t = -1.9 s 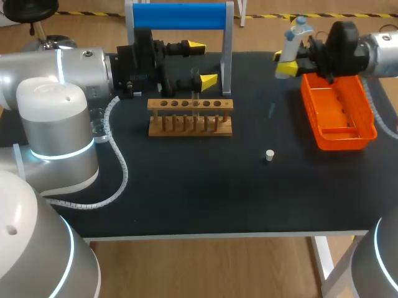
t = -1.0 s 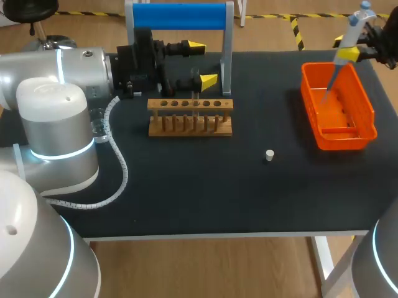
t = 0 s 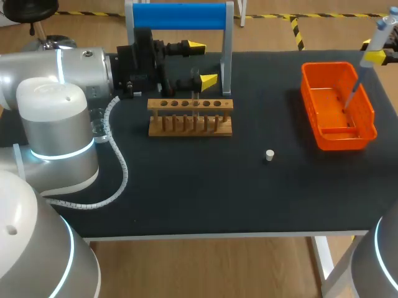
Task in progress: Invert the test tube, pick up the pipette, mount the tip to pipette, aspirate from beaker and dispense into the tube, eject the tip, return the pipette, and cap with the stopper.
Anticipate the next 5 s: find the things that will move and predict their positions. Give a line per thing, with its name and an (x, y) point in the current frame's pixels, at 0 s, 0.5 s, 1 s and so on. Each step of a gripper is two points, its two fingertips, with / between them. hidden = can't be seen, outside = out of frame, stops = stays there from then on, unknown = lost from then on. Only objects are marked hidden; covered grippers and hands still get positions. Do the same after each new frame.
robot's left gripper: (206, 49)/(217, 75) (206, 49)/(217, 75) (206, 49)/(217, 75) (206, 49)/(217, 75) (206, 49)/(217, 74) (234, 40)/(246, 66) (271, 28)/(285, 53) (302, 18)/(317, 41) (330, 17)/(336, 27) (336, 21)/(336, 21) (336, 21)/(336, 21)

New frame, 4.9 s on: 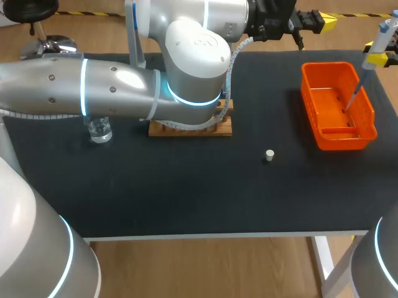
robot's left gripper: (336, 21)/(336, 21) (342, 20)/(342, 20) (357, 15)/(357, 15) (370, 12)/(370, 12) (381, 14)/(381, 14) (385, 15)/(385, 15) (388, 18)/(388, 18) (389, 17)/(389, 17) (391, 17)/(391, 17) (389, 20)/(389, 20) (388, 22)/(388, 22)

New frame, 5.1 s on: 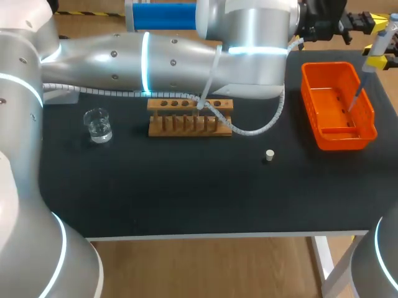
clear pipette tip: (352, 106) (353, 107) (354, 107) (349, 118) stops
robot's left gripper: (388, 23)/(388, 23) (386, 25)/(386, 25) (385, 26)/(385, 26) (384, 28)/(384, 28) (382, 15)/(385, 20) (362, 4)/(375, 27) (339, 12)/(348, 41) (314, 22)/(321, 52) (288, 41)/(297, 70) (274, 56)/(284, 85) (259, 65)/(271, 93)

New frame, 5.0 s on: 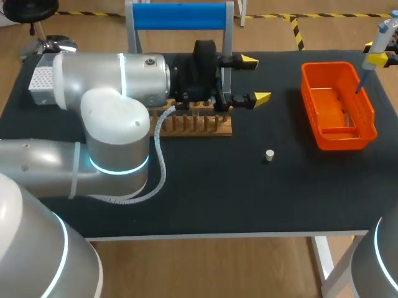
white and blue pipette: (377, 52) (377, 52) (377, 52) (377, 52) (367, 55) (337, 64) (303, 79) (282, 88) (268, 89) (254, 91) (247, 92)
robot's left gripper: (259, 65)/(271, 93) (248, 67)/(260, 95) (246, 69)/(258, 96) stops
robot's right gripper: (366, 56)/(362, 50) (366, 56)/(362, 50) (366, 56)/(362, 50) (366, 56)/(362, 50) (363, 60)/(359, 53) (327, 69)/(324, 62) (287, 90)/(284, 82) (268, 99)/(265, 91) (250, 103)/(247, 95) (237, 102)/(234, 94) (232, 102)/(229, 94)

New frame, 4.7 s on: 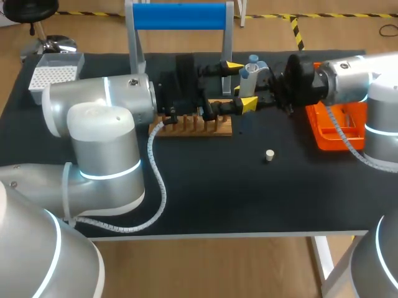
robot's left gripper: (245, 69)/(257, 97) (245, 70)/(256, 96) (248, 76)/(254, 89) (249, 79)/(252, 86) stops
robot's right gripper: (235, 102)/(232, 94) (231, 102)/(228, 95) (230, 102)/(227, 95) (231, 105)/(226, 94) (256, 109)/(245, 83) (285, 96)/(280, 72) (278, 60)/(280, 37) (254, 38)/(258, 18) (233, 32)/(238, 12) (219, 34)/(225, 14) (213, 32)/(219, 12)

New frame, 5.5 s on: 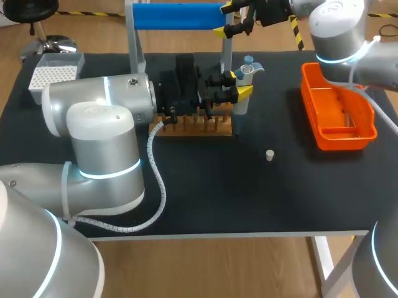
white and blue pipette: (243, 92) (234, 92) (204, 90) (162, 81) (138, 64) (136, 46) (137, 35) (139, 30) (144, 29) (147, 28) (148, 28)
robot's left gripper: (249, 79)/(252, 87) (247, 79)/(251, 86) (210, 78)/(215, 84) (164, 70)/(170, 75) (138, 50)/(144, 55) (139, 30)/(146, 35) (139, 17)/(147, 21) (141, 11)/(149, 15) (144, 10)/(152, 13) (146, 12)/(153, 14) (148, 11)/(155, 13)

